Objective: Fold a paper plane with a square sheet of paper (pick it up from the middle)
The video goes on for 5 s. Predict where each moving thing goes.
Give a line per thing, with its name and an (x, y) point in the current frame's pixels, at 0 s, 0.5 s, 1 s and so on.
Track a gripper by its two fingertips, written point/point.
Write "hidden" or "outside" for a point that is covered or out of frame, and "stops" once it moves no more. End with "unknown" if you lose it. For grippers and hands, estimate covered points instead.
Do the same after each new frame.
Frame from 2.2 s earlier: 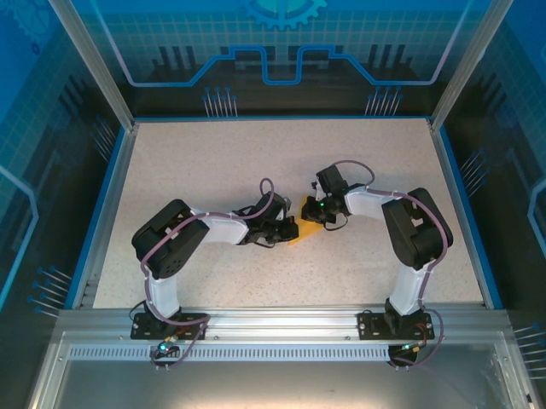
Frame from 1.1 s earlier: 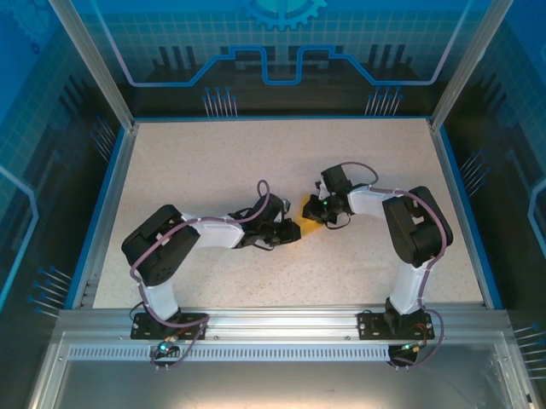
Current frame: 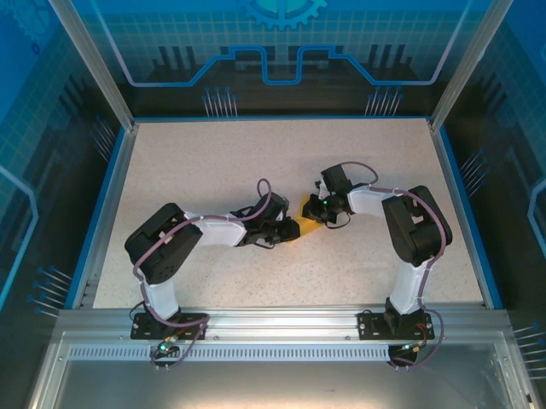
robot's left gripper: (293, 235)/(298, 234) (293, 236)/(298, 235) (293, 238)/(297, 237) (289, 241)/(291, 240) (284, 236)/(287, 236) (294, 232)/(297, 231) (295, 233)/(297, 233) (296, 233)/(296, 233) (295, 233)/(296, 233) (293, 235)/(294, 235) (291, 238)/(292, 238)
robot's right gripper: (304, 217)/(306, 218) (304, 217)/(306, 218) (304, 217)/(306, 218) (304, 217)/(306, 218) (304, 217)/(306, 218) (303, 216)/(306, 217) (303, 214)/(306, 215) (301, 218)/(301, 218) (298, 223)/(298, 223) stops

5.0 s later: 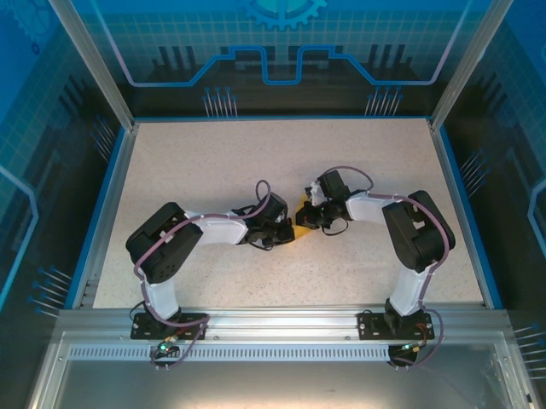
folded yellow paper: (308, 216) (308, 216) (308, 216) (308, 216) (307, 216) (307, 216) (307, 216) (307, 216) (306, 217) (306, 212) (306, 203)
robot's left gripper: (291, 238)/(292, 238) (291, 238)/(292, 238) (290, 238)/(290, 238) (288, 239)/(289, 239) (288, 240)/(289, 239) (288, 240)/(289, 239) (289, 240)/(289, 239) (286, 224)/(295, 222) (287, 227)/(296, 225) (287, 228)/(291, 227) (287, 229)/(290, 228)
robot's right gripper: (295, 224)/(295, 224) (295, 230)/(296, 230) (295, 230)/(295, 230) (297, 226)/(298, 226) (308, 213)/(308, 213) (320, 201)/(320, 201) (332, 185)/(333, 185) (317, 205)/(325, 208) (307, 214)/(314, 217) (303, 214)/(310, 218) (300, 217)/(302, 218)

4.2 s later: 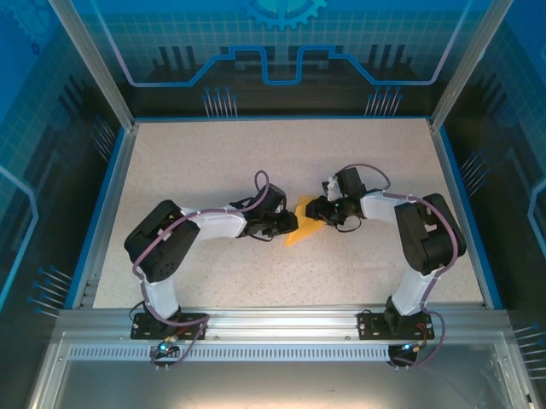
folded yellow paper: (306, 217) (306, 208) (306, 200) (304, 193) (300, 189) (297, 185) (283, 185) (260, 191) (256, 199) (268, 205) (273, 213)
robot's left gripper: (287, 228)/(294, 226) (288, 229)/(291, 228) (280, 223)/(288, 220) (266, 209)/(281, 200) (282, 203)/(289, 196) (285, 199)/(288, 196) (283, 201)/(283, 201) (255, 199)/(256, 199) (249, 210)/(250, 211) (256, 218)/(262, 221) (275, 216)/(287, 220)
robot's right gripper: (305, 215)/(314, 218) (300, 215)/(307, 218) (302, 214)/(302, 214) (297, 191)/(297, 191) (290, 183)/(291, 183) (290, 183)/(291, 183) (303, 178)/(310, 182) (319, 186)/(336, 193) (322, 188)/(340, 196) (325, 194)/(342, 202) (330, 193)/(348, 202)

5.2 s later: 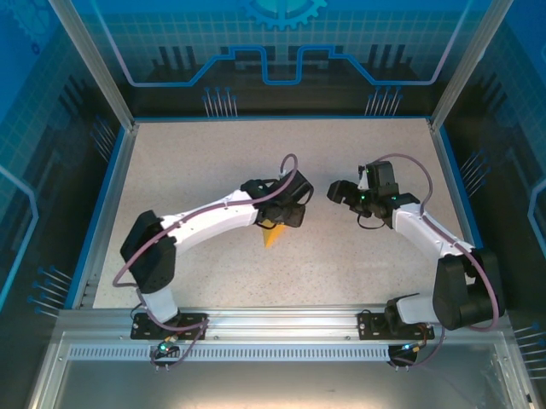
folded yellow paper: (274, 217) (274, 217) (273, 217) (280, 220) (285, 221) (283, 222) (281, 224) (281, 224) (281, 219) (282, 213) (282, 206)
robot's left gripper: (280, 211)/(296, 216) (231, 215)/(250, 210) (211, 217)/(230, 207) (215, 216)/(233, 206) (217, 217)/(237, 206) (215, 219)/(239, 205) (216, 220)/(240, 206) (225, 223)/(248, 210) (229, 224)/(252, 212) (241, 227)/(261, 214) (265, 227)/(279, 214)
robot's right gripper: (331, 193)/(349, 202) (278, 212)/(294, 211) (253, 235)/(264, 232) (274, 247)/(285, 242) (295, 216)/(318, 213) (288, 203)/(301, 202) (283, 205)/(296, 202) (292, 225)/(306, 219) (293, 227)/(299, 224) (296, 217)/(296, 217) (295, 207)/(295, 207)

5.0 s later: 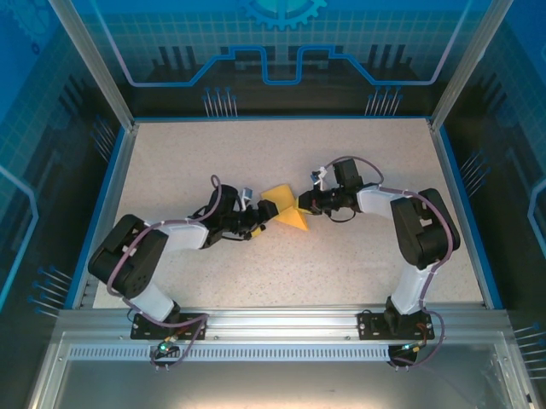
folded yellow paper: (282, 206) (281, 206) (280, 206) (278, 207) (275, 212) (272, 213) (270, 210) (267, 213) (265, 213) stops
robot's left gripper: (264, 227)/(279, 214) (276, 224)/(286, 213) (279, 213)/(282, 210) (276, 219)/(277, 218) (273, 222)/(273, 221) (272, 223)/(273, 222) (271, 223)/(272, 222) (266, 222)/(270, 218) (266, 221)/(267, 220) stops
robot's right gripper: (295, 207)/(295, 207) (294, 203)/(294, 204) (294, 205)/(295, 206) (301, 204)/(315, 206) (286, 234)/(297, 225) (276, 242)/(282, 232) (277, 237)/(280, 233) (277, 235)/(279, 233) (273, 234)/(281, 223) (268, 230)/(274, 222) (269, 228)/(270, 226)

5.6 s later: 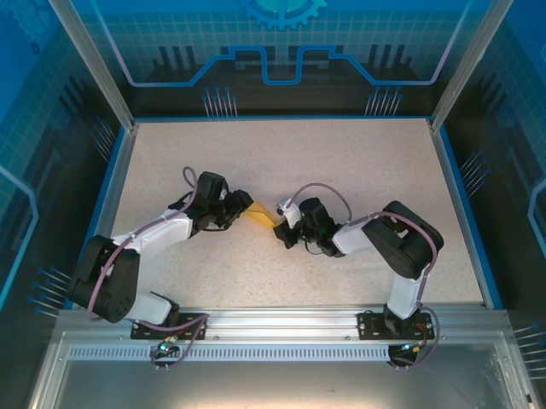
robot's left gripper: (238, 215)/(250, 203) (238, 216)/(250, 206) (240, 216)/(252, 206) (246, 218)/(256, 211) (256, 214)/(260, 212) (260, 211)/(265, 209) (260, 214)/(264, 212) stops

